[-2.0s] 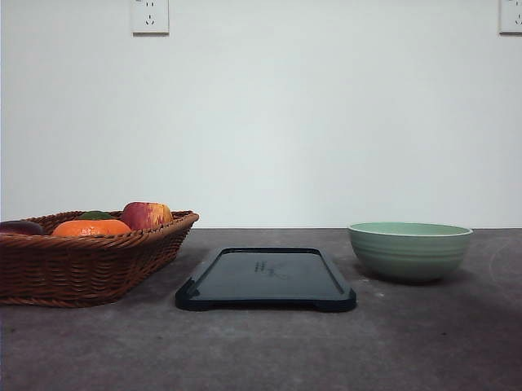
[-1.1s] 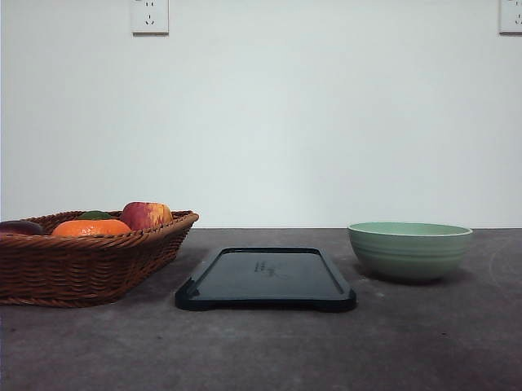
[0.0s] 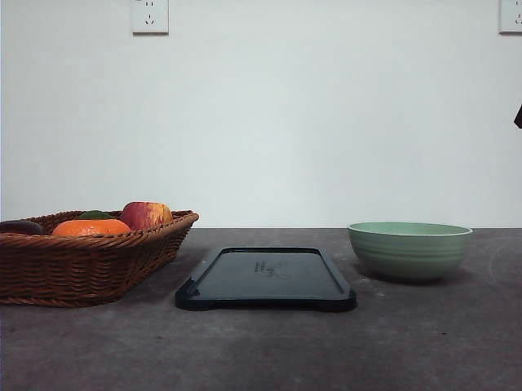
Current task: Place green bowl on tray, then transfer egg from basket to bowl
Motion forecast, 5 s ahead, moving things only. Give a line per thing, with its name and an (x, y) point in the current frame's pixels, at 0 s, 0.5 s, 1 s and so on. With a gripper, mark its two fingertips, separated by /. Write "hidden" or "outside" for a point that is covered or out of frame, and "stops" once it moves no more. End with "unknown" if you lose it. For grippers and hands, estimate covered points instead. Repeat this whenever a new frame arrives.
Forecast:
green bowl: (409, 252) (409, 252) (409, 252) (409, 251) (391, 213) (344, 140) (278, 168) (260, 225) (264, 239) (265, 245) (265, 245)
robot's left gripper: outside outside/(12, 60) outside/(14, 57) outside/(15, 56) outside/(15, 56) outside/(15, 56) outside/(16, 55) outside/(11, 61) outside/(5, 67) outside/(5, 67) outside/(8, 64)
robot's right gripper: (509, 125)/(520, 130) (494, 105)/outside (463, 155)/(497, 164) (442, 225)/(470, 232) (455, 220)/(455, 220) (380, 121)/(380, 121) (312, 169)/(312, 169) (304, 224)/(304, 224) (300, 231)/(307, 232) (314, 151)/(321, 153) (393, 176)/(402, 178)

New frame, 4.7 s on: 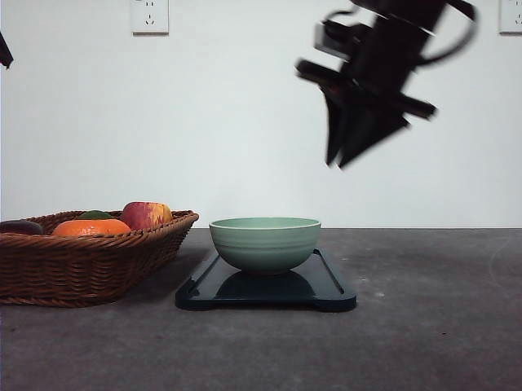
brown egg: hidden hidden hidden hidden hidden hidden hidden hidden (102, 204) (174, 120) (236, 122)
robot's left gripper: outside/(5, 67) outside/(9, 64) (49, 109)/(79, 95) (84, 178)/(119, 169) (82, 234)/(117, 227) (84, 245)/(119, 239) (91, 253)/(118, 249) (97, 252)/(111, 250) (92, 206)/(106, 203) (174, 80)/(185, 72) (245, 122)/(258, 116)
robot's right gripper: (328, 168)/(336, 170) (445, 170)/(459, 173) (479, 127)/(494, 131) stops

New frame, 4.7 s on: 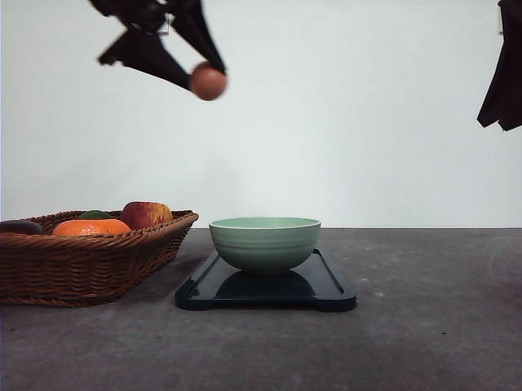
brown egg: (208, 81) (261, 158) (265, 221) hidden hidden hidden hidden hidden hidden hidden hidden
robot's left gripper: (209, 83)/(220, 74) (263, 157)/(276, 153) (268, 222)/(281, 221) (268, 247)/(281, 246) (268, 247)/(281, 246) (266, 246)/(291, 243) (252, 136)/(277, 127) (144, 74)/(171, 63) (27, 120)/(60, 106) (37, 118)/(37, 118) (34, 117)/(34, 117)
robot's right gripper: (477, 125)/(492, 128) (477, 125)/(492, 128) (477, 125)/(492, 128) (477, 125)/(492, 128) (478, 126)/(492, 129) (483, 132)/(498, 136) (486, 135)/(501, 138) (481, 129)/(495, 132) (480, 129)/(495, 132) (488, 140)/(490, 140) (488, 139)/(489, 139)

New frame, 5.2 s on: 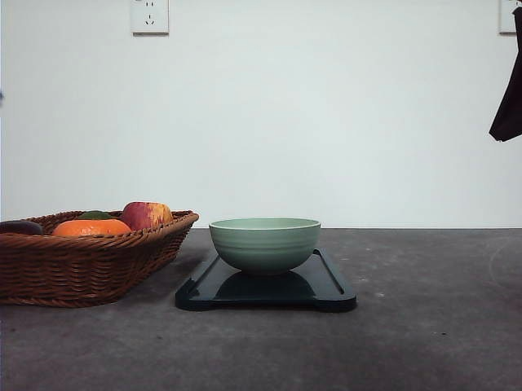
robot's left gripper: (1, 103)/(1, 103) outside outside stops
robot's right gripper: (488, 139)/(489, 139) (488, 139)/(489, 139) (487, 138)/(488, 138) (486, 137)/(487, 138) outside outside outside stops

